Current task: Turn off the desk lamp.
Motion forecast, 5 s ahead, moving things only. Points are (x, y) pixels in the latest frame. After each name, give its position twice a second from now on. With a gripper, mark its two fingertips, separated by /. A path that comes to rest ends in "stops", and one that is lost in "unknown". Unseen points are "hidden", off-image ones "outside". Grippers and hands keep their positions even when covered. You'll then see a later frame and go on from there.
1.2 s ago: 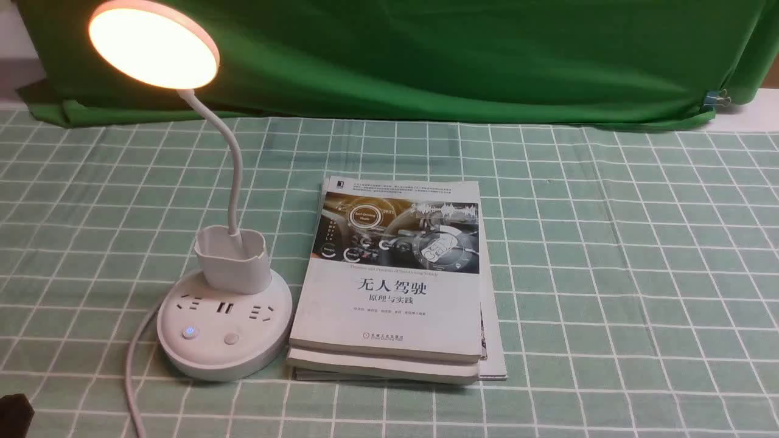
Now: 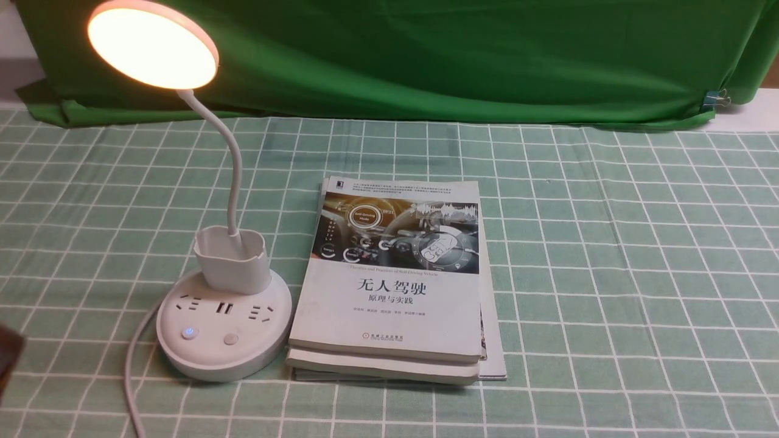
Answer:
robot's left gripper: (1, 338)/(1, 338) (127, 375)/(128, 375) (214, 379)/(214, 379) (216, 382)/(216, 382) (230, 343)/(230, 344) (239, 328)/(239, 328) (245, 332)/(245, 333) (234, 335)/(234, 335) (237, 344)/(237, 344) stops

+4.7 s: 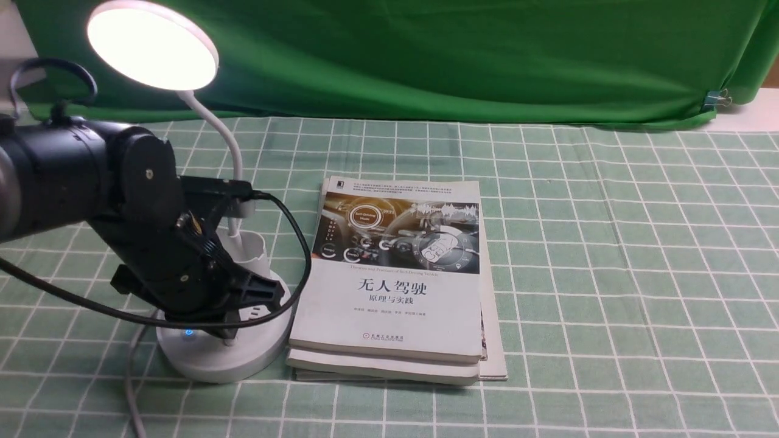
robot's left gripper: (235, 335)/(235, 335) (238, 348)/(238, 348) (233, 319)/(233, 319) (238, 348)/(238, 348) (224, 283)/(224, 283) (112, 283)/(112, 283) (55, 357)/(55, 358) (55, 367)/(56, 367) outside outside outside

